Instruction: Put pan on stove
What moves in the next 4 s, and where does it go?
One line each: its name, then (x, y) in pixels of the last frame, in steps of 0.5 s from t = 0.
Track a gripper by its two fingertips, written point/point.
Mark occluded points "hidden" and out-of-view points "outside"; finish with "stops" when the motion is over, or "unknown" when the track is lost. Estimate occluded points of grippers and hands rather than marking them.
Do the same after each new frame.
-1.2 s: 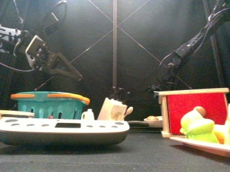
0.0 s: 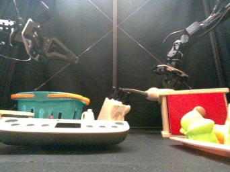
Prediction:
beige pan with gray handle: (155, 94) (146, 79) (129, 67) (102, 61) (71, 66) (62, 89) (62, 100) (64, 108) (66, 108)
brown egg: hidden hidden hidden hidden hidden hidden hidden (73, 102) (62, 102)
left gripper: (78, 59)/(76, 63) (76, 53)/(74, 57) (68, 57)/(66, 60) (61, 65)/(59, 68) (59, 70)/(57, 73) (59, 72)/(57, 75) stops
right gripper: (166, 95)/(169, 97) (160, 81)/(163, 83) (146, 71)/(149, 74) (124, 70)/(128, 72) (101, 78)/(105, 81) (92, 97)/(96, 99) (90, 104)/(95, 106) (92, 108)/(96, 110) (93, 110)/(98, 111)

